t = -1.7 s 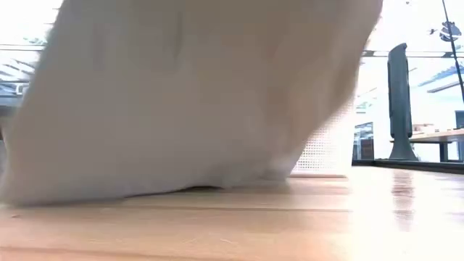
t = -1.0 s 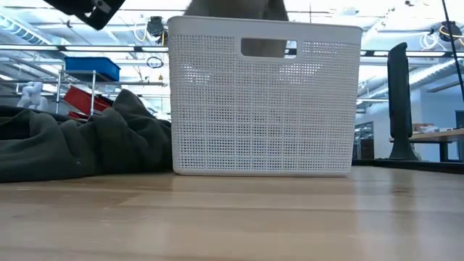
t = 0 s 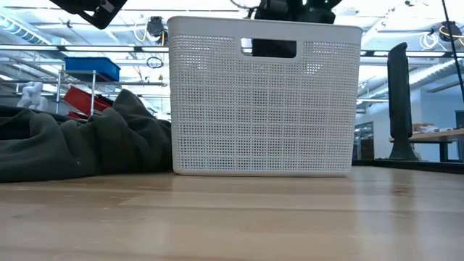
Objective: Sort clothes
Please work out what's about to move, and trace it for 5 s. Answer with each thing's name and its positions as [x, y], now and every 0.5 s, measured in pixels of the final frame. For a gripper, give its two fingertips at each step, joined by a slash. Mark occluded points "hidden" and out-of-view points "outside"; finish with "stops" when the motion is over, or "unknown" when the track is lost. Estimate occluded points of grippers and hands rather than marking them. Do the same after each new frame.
beige garment: [254, 112] [254, 112] [255, 110] [258, 104] [258, 101] [257, 100] [257, 100] [280, 102] [323, 105] [363, 106] [368, 106]
white plastic basket: [263, 97] [261, 97] [260, 96] [260, 96] [260, 96] [260, 96] [260, 96] [283, 99] [329, 101] [366, 103] [370, 103]
left gripper: [99, 28]/[103, 27] [107, 30]/[110, 29] [111, 30]/[115, 29] [112, 28]/[115, 27] [99, 72]/[104, 72] [126, 70]/[130, 67] [155, 94]/[160, 91] [190, 101]/[195, 99] [234, 103]/[238, 101] [256, 101]/[260, 98] [188, 65]/[192, 64]
right gripper: [260, 112]/[267, 114] [254, 110]/[270, 112] [255, 91]/[273, 93] [267, 48]/[276, 49] outside outside outside outside outside outside outside

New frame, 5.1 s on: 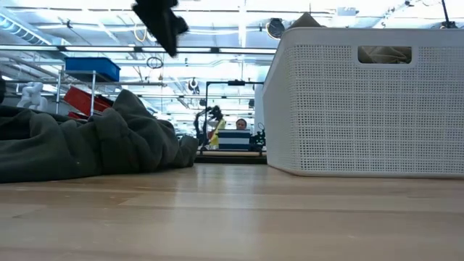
dark green hoodie: [88, 142] [88, 142] [97, 127] [105, 111] [165, 81] [197, 119] [212, 133] [215, 125] [200, 104] [206, 110] [227, 102]
left gripper: [171, 57]/[175, 55] [98, 104]/[114, 104] outside outside outside outside outside outside outside outside outside

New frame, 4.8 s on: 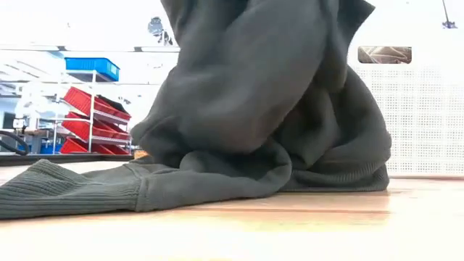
dark green hoodie: [243, 109] [203, 93] [175, 81] [200, 88] [239, 110] [265, 127] [260, 122] [247, 109] [235, 97] [235, 102] [238, 112]

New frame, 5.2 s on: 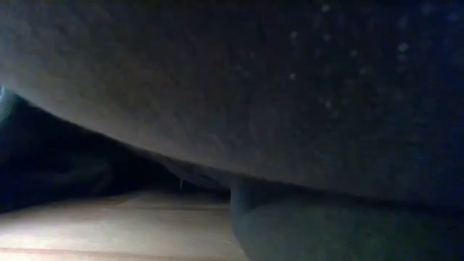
dark green hoodie: [239, 116] [239, 116] [203, 90] [160, 95] [196, 116] [209, 99] [184, 70] [183, 84] [232, 118] [232, 127] [232, 130]

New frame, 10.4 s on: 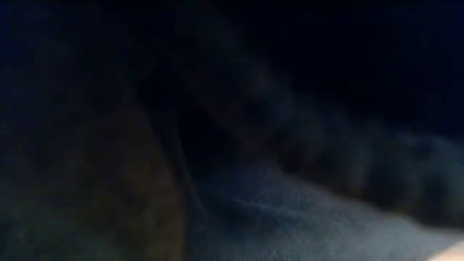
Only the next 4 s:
dark green hoodie: [232, 130] [232, 130] [232, 130] [232, 130] [232, 130] [232, 130] [220, 129] [203, 104] [248, 57]

